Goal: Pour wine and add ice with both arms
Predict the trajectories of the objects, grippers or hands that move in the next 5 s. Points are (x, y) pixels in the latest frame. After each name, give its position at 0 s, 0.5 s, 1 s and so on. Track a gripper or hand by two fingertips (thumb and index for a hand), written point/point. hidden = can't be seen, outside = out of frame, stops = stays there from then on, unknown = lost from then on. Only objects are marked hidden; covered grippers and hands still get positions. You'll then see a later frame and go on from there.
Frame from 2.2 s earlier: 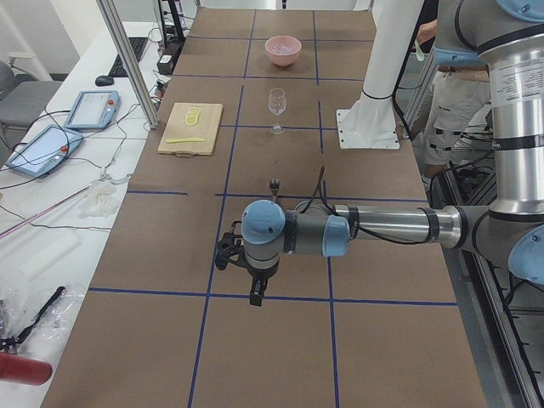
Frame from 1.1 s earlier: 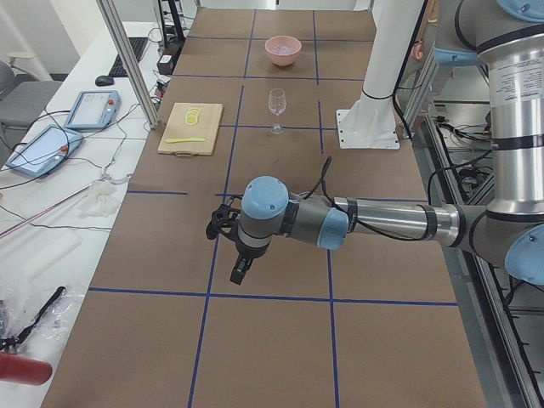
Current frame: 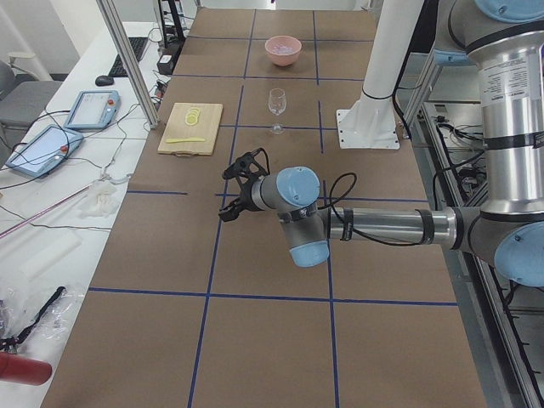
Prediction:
robot's left gripper: (223, 209)/(244, 190) (229, 186)/(245, 166) (240, 181)/(251, 163) (257, 186)/(266, 168) (266, 193)/(272, 175) (268, 199)/(274, 181) (269, 202)/(275, 186) (269, 199)/(272, 190) (269, 198)/(272, 191) (270, 197)/(272, 192) (270, 192)/(271, 187)

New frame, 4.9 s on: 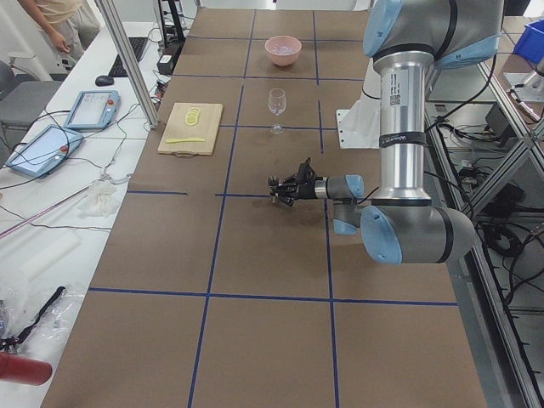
steel jigger: (274, 190) (274, 173) (273, 154) (270, 135) (268, 116) (268, 108) (268, 100) (267, 96) stops
hand on the left: (68, 47)/(69, 54) (68, 49)/(68, 56) (67, 50)/(66, 58) (65, 51)/(63, 59) (63, 52)/(60, 59) (64, 49)/(61, 57) (64, 47)/(62, 55) (73, 33)/(72, 41) (86, 12)/(88, 19) (95, 49)/(102, 49) (100, 80)/(108, 75)
hand on the right: outside outside (95, 6)/(99, 11) (92, 7)/(96, 12) (90, 8)/(94, 14) outside outside outside outside (129, 21)/(138, 20) (130, 22)/(138, 20)
robot's left gripper: (270, 194)/(271, 189) (270, 181)/(272, 177) (268, 158)/(270, 155) (264, 138)/(266, 135) (263, 116)/(266, 115) (264, 108)/(266, 107) (264, 103)/(267, 104) (264, 97)/(267, 99) (262, 94)/(264, 98) stops

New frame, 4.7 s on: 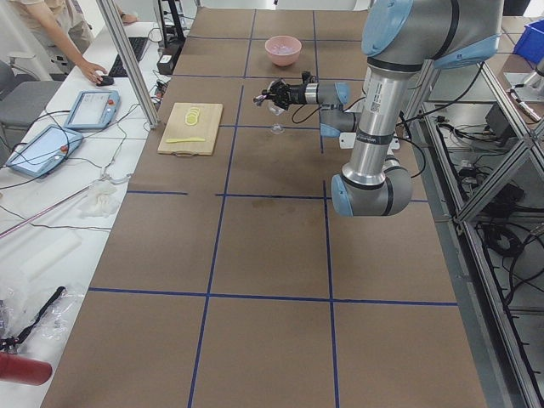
steel jigger: (265, 95) (264, 95) (262, 96) (261, 96) (268, 123) (275, 151) (278, 171) (275, 178) (273, 185) (271, 187) (268, 188)
robot's left gripper: (262, 93)/(263, 98) (261, 92)/(262, 97) (260, 89)/(261, 94) (258, 95)/(259, 99) (262, 129)/(264, 132) (271, 154)/(274, 155) (273, 173)/(277, 171) (272, 184)/(275, 182) (269, 189)/(272, 185) (265, 190)/(268, 186) (261, 191)/(264, 187)

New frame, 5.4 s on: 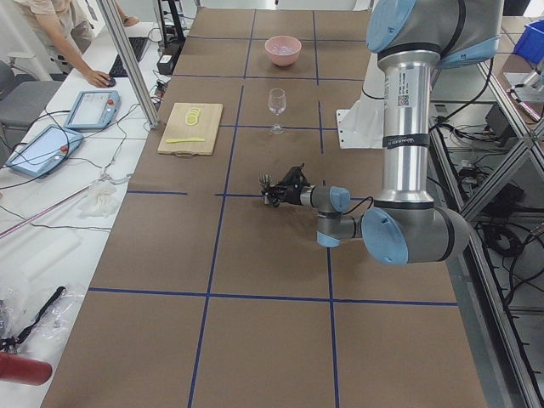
hand on the left: (105, 82)/(113, 78) (105, 82)/(113, 78) (105, 82)/(113, 78) (104, 82)/(113, 78) (101, 80)/(108, 77) (73, 59)/(74, 62) (49, 42)/(45, 49) outside outside outside outside
robot's left gripper: (262, 192)/(265, 189) (262, 193)/(265, 189) (263, 193)/(266, 189) (263, 194)/(267, 189) (262, 194)/(267, 187) (256, 195)/(267, 181) (247, 182)/(259, 166) (221, 188)/(236, 175) (166, 210)/(187, 200) (170, 251)/(189, 231) (209, 270)/(222, 242)
robot's right gripper: (275, 8)/(273, 2) (275, 8)/(273, 2) (275, 8)/(273, 2) (275, 8)/(273, 2) (275, 7)/(272, 2) (275, 7)/(272, 2) (275, 7)/(272, 2) (275, 7)/(272, 2) (274, 7)/(272, 2) (273, 12)/(271, 7) (277, 29)/(275, 24)

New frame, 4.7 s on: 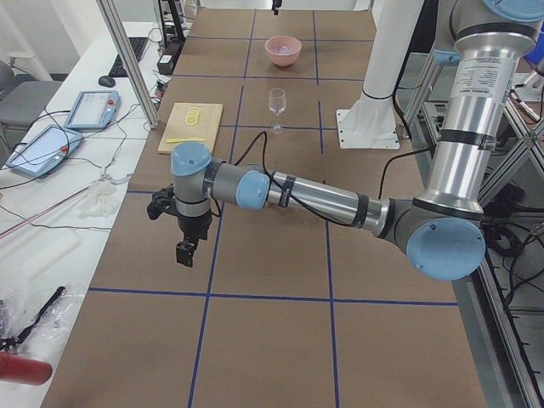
clear ice cube: (284, 50) (284, 50) (284, 50) (284, 50) (284, 50) (284, 50) (279, 47) (277, 52) (275, 59) (275, 70) (275, 82)
robot's left gripper: (188, 265)/(203, 241) (215, 269)/(228, 241) (216, 267)/(228, 240) (213, 267)/(227, 239) (213, 267)/(227, 239) (214, 268)/(227, 240) (216, 271)/(229, 243) (229, 287)/(243, 260) (234, 289)/(249, 262) stops
robot's right gripper: (275, 17)/(273, 13) (278, 39)/(277, 33) (283, 52)/(283, 45) (284, 54)/(284, 47) (284, 55)/(284, 50) (283, 52)/(283, 50) (280, 49)/(280, 47) (273, 50)/(273, 48) (275, 59)/(275, 57) (273, 73)/(273, 70) (273, 83)/(274, 80)

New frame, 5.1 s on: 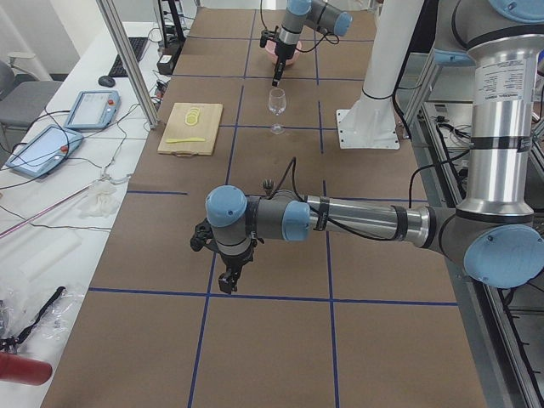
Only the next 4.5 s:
clear ice cube: (275, 86) (276, 90) (277, 92) (277, 92) (277, 107) stops
robot's left gripper: (234, 289)/(249, 262) (234, 289)/(249, 262) (234, 289)/(249, 262) (233, 288)/(249, 261) (235, 292)/(250, 264) (241, 299)/(254, 270) (251, 307)/(261, 276) (254, 301)/(263, 270) (251, 297)/(262, 266) (251, 295)/(262, 265)
robot's right gripper: (274, 86)/(274, 83) (276, 90)/(276, 87) (276, 91)/(276, 87) (276, 92)/(278, 81) (271, 81)/(272, 70) (259, 58)/(257, 47) (256, 28)/(252, 18) (272, 10)/(269, 2) (283, 8)/outside (283, 7)/outside

